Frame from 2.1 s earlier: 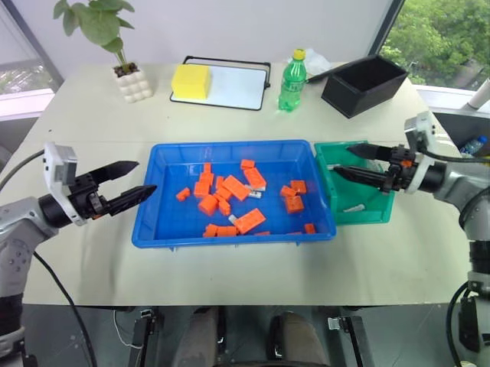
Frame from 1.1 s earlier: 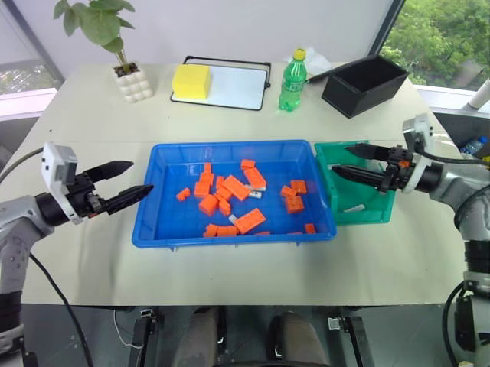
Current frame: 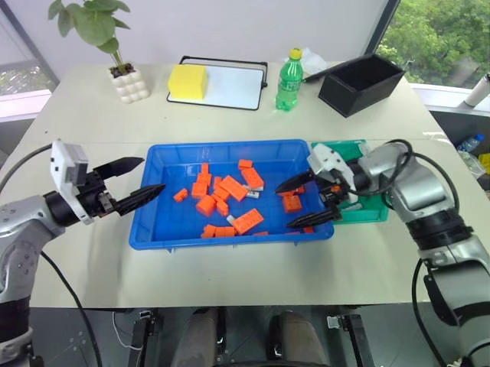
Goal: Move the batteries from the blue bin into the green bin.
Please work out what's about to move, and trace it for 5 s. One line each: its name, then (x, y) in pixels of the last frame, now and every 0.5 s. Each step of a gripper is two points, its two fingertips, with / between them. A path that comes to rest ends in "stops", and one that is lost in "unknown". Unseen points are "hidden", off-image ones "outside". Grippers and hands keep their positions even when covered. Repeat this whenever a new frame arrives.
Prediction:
white battery: (237, 223) (237, 223) (237, 223) (227, 218) (227, 218) (227, 218) (227, 218) (226, 218) (232, 204) (268, 145) (331, 164)
large orange brick: (250, 221) (250, 221) (250, 221) (249, 213) (250, 213) (250, 213) (250, 214) (252, 215) (260, 217) stops
small orange block: (211, 231) (211, 231) (211, 231) (168, 232) stops
left gripper: (145, 159)/(166, 185) (146, 167)/(168, 191) (144, 164)/(168, 187) (142, 161)/(167, 183) (143, 161)/(168, 183) (144, 163)/(169, 183) (143, 162)/(169, 183) (142, 162)/(169, 182) (145, 162)/(171, 184) (170, 156)/(188, 185) (192, 157)/(203, 187)
right gripper: (275, 191)/(286, 226) (257, 199)/(273, 232) (243, 203)/(259, 232) (246, 215)/(251, 222) (229, 200)/(234, 209) (216, 190)/(225, 226) (218, 199)/(230, 231) (220, 208)/(232, 233) (227, 200)/(228, 208) (265, 140)/(263, 149) (333, 161)/(329, 170)

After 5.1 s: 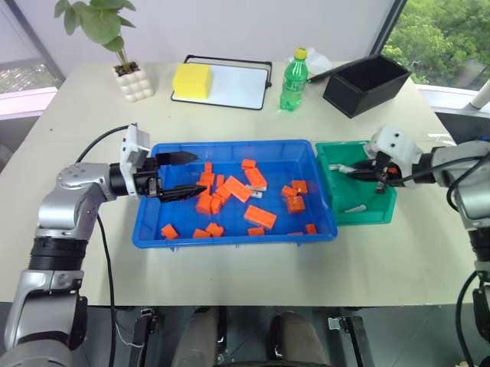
white battery: (348, 170) (353, 180) (351, 185) (350, 184) (350, 184) (350, 184) hidden hidden hidden hidden (350, 184)
orange square block: (204, 204) (204, 204) (204, 204) (204, 204) (203, 205) (195, 213) stops
left gripper: (198, 158)/(207, 187) (189, 159)/(199, 190) (176, 161)/(191, 191) (170, 161)/(188, 190) (170, 160)/(190, 189) stops
right gripper: (351, 166)/(346, 175) (314, 140)/(302, 162) (269, 144)/(253, 173) (246, 177)/(230, 203) (242, 190)/(228, 204) (240, 191)/(230, 199) (238, 184)/(229, 203) (236, 176)/(229, 207) (247, 178)/(235, 211) (247, 187)/(232, 221) (244, 188)/(232, 217)

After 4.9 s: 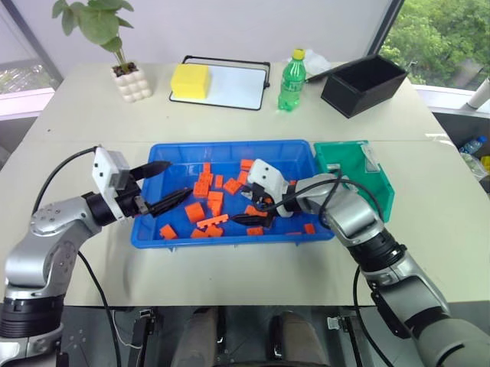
white battery: (250, 197) (251, 197) (252, 195) (255, 192) (257, 191) (283, 181) (327, 163) (348, 161) hidden hidden hidden
white battery: (253, 192) hidden hidden hidden hidden hidden (277, 187) stops
large orange brick: (259, 217) (259, 217) (262, 215) (268, 212) (275, 212) (278, 212) stops
left gripper: (171, 163)/(193, 190) (172, 164)/(194, 190) (175, 166)/(196, 191) (176, 167)/(198, 193) (176, 166)/(198, 192) (184, 165)/(202, 194) (198, 163)/(207, 197) (203, 163)/(211, 198) (200, 160)/(212, 193) (198, 162)/(214, 192) (195, 164)/(212, 195)
right gripper: (242, 189)/(229, 218) (248, 187)/(236, 215) (249, 187)/(237, 212) (254, 185)/(241, 208) (256, 186)/(248, 199) (281, 177)/(275, 185) (326, 159)/(319, 168) (333, 158)/(322, 167) (299, 160)/(280, 175) (281, 167)/(257, 185) (286, 174)/(263, 191)

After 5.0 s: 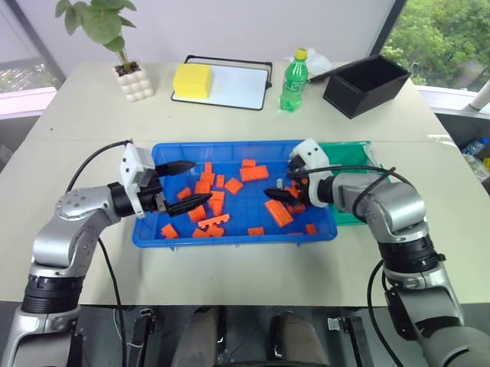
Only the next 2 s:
white battery: (279, 187) (276, 187) (269, 190) (296, 120) (356, 147)
left gripper: (195, 164)/(212, 195) (196, 165)/(213, 196) (191, 160)/(210, 190) (192, 147)/(208, 178) (209, 147)/(219, 179)
right gripper: (286, 174)/(263, 191) (279, 181)/(259, 196) (273, 187)/(265, 193) (299, 118)/(292, 125) (360, 144)/(351, 151)

